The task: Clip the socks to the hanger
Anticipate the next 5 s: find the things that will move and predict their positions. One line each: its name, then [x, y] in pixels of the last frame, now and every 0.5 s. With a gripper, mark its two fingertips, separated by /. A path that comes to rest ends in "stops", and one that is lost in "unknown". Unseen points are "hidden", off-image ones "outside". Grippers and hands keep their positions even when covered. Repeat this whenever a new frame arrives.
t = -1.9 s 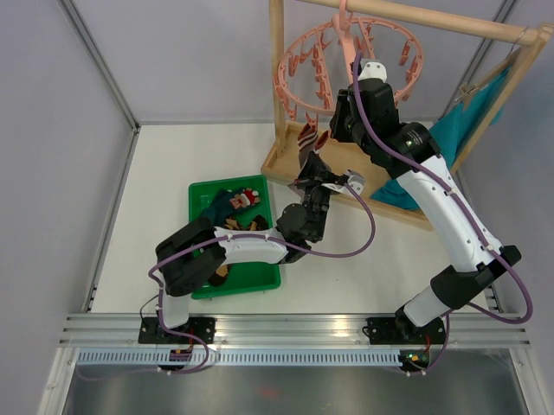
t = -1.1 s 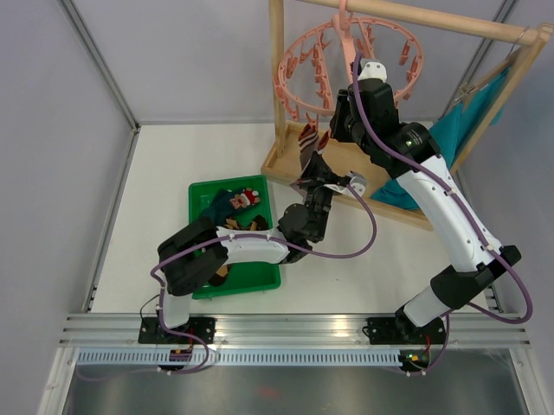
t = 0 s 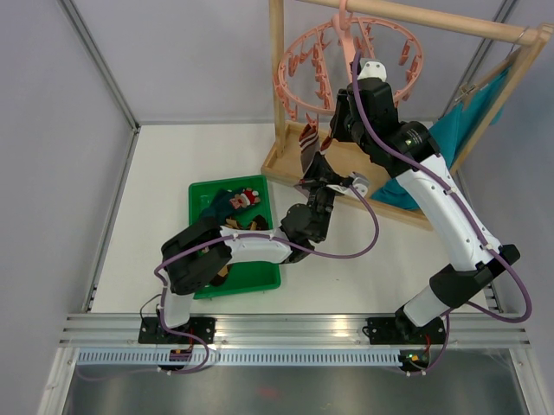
grey sock with striped cuff: [314, 167] [315, 166] [315, 166] [317, 164] [320, 161] [320, 159] [320, 159] [322, 161] [331, 165] [340, 155] [337, 157]
robot's left gripper: [321, 152]/[321, 152] [322, 150]/[322, 150] [323, 150]/[323, 150] [324, 149]/[324, 149] [329, 146]/[329, 146] [329, 143]/[329, 143] [328, 142]/[328, 142] [318, 144]/[331, 150] [273, 144]/[303, 151] [236, 195]/[260, 199] [238, 227]/[259, 230]
robot's right gripper: [334, 122]/[342, 123] [334, 123]/[342, 123] [336, 122]/[344, 122] [338, 122]/[345, 122] [338, 122]/[346, 123] [338, 122]/[346, 123] [337, 122]/[346, 123] [324, 124]/[348, 125] [333, 134]/[361, 134] [347, 158]/[375, 156] [341, 167]/[368, 164]

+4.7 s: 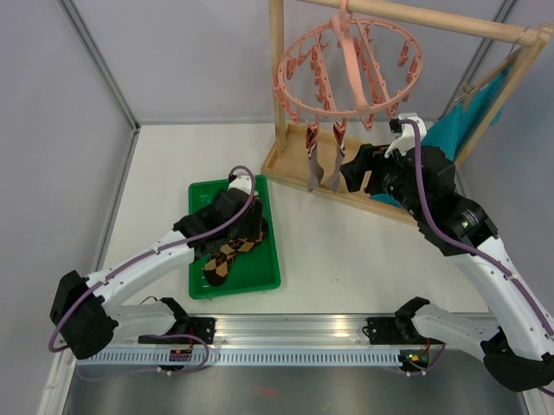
robot's left gripper: [236, 220]/[258, 224] [242, 229]/[260, 232] [241, 215]/[259, 216] [242, 207]/[259, 208] [242, 197]/[261, 198] [241, 199]/[256, 201] [240, 203]/[257, 204] [240, 206]/[256, 208] [247, 207]/[249, 207] [241, 202]/[257, 204] [244, 205]/[258, 209]

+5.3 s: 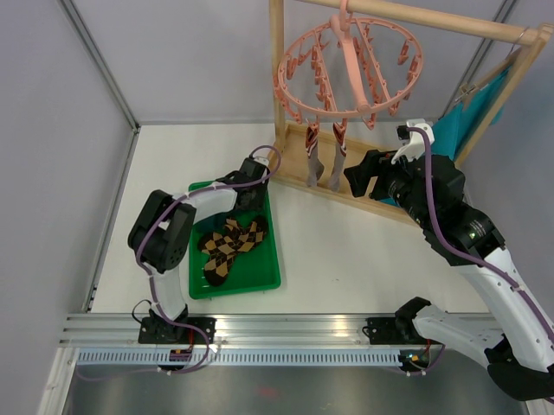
dark teal Christmas sock: [230, 206] [230, 206] [229, 204] [231, 195] [241, 184] [273, 197] [284, 206] [286, 207] [285, 208] [288, 211] [291, 214]
robot's left gripper: [246, 203]/[257, 206] [254, 203]/[254, 203] [248, 185]/[248, 185] [241, 177]/[241, 177] [241, 159]/[241, 159] [279, 176]/[279, 176] [288, 185]/[288, 185] [290, 187]/[290, 187] [291, 188]/[291, 188] [293, 190]/[293, 190] [298, 193]/[298, 193]
robot's right gripper: [347, 169]/[373, 165] [348, 170]/[374, 166] [348, 170]/[375, 166] [349, 163]/[376, 159] [361, 143]/[392, 139] [352, 149]/[380, 140] [361, 132]/[388, 123] [355, 128]/[381, 119] [356, 120]/[381, 112] [364, 116]/[376, 113] [357, 120]/[366, 117]

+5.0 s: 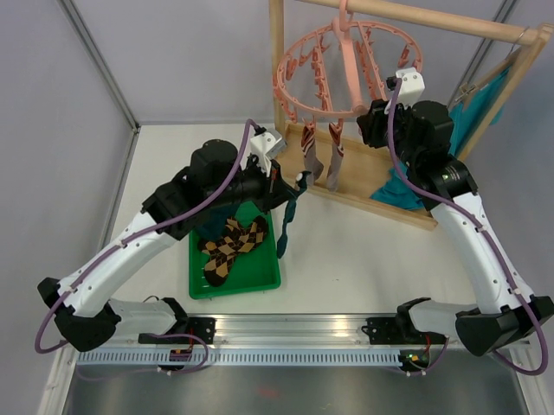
grey sock with striped cuff: [335, 156] [316, 156] [312, 156] stops
grey sock with striped cuff: [311, 155] [299, 154] [292, 152] stops
dark teal Christmas sock: [290, 214] [302, 214] [315, 199] [318, 183] [320, 178] [322, 177] [322, 175] [322, 172] [324, 169] stops
robot's left gripper: [297, 193]/[297, 193] [309, 193]/[309, 193] [321, 179]/[321, 179] [327, 166]/[327, 166] [326, 155]/[326, 155] [329, 157]/[329, 157] [329, 156]/[329, 156] [330, 154]/[330, 154] [332, 149]/[332, 149] [332, 148]/[332, 148] [332, 144]/[332, 144]
robot's right gripper: [359, 119]/[369, 117] [340, 122]/[349, 120] stops

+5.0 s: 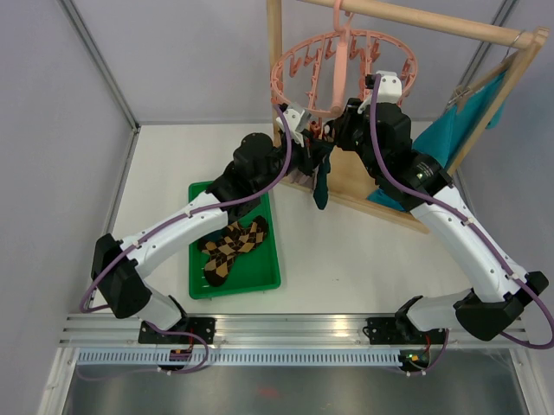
grey sock with striped cuff: [312, 155] [312, 155] [309, 152] [291, 140] [278, 134] [286, 143] [294, 151] [294, 160] [296, 154] stops
grey sock with striped cuff: [293, 150] [293, 150] [292, 148] [279, 134] [270, 124] [273, 129] [276, 133] stops
dark teal Christmas sock: [324, 166] [324, 167] [321, 157] [302, 142] [300, 135] [305, 140] [311, 146] [318, 156] stops
robot's left gripper: [332, 144]/[332, 144] [332, 143]/[332, 143] [325, 138]/[325, 138] [297, 108]/[297, 108] [287, 104]/[287, 104] [277, 130]/[286, 131] [238, 167]/[254, 167] [232, 202]/[249, 203] [233, 198]/[249, 200] [228, 201]/[243, 204] [234, 202]/[241, 202]
robot's right gripper: [336, 122]/[345, 123] [336, 123]/[346, 123] [328, 137]/[354, 136] [346, 140]/[373, 139] [347, 145]/[375, 143] [338, 155]/[365, 151] [333, 167]/[360, 161] [355, 162]/[383, 157] [358, 162]/[386, 157] stops

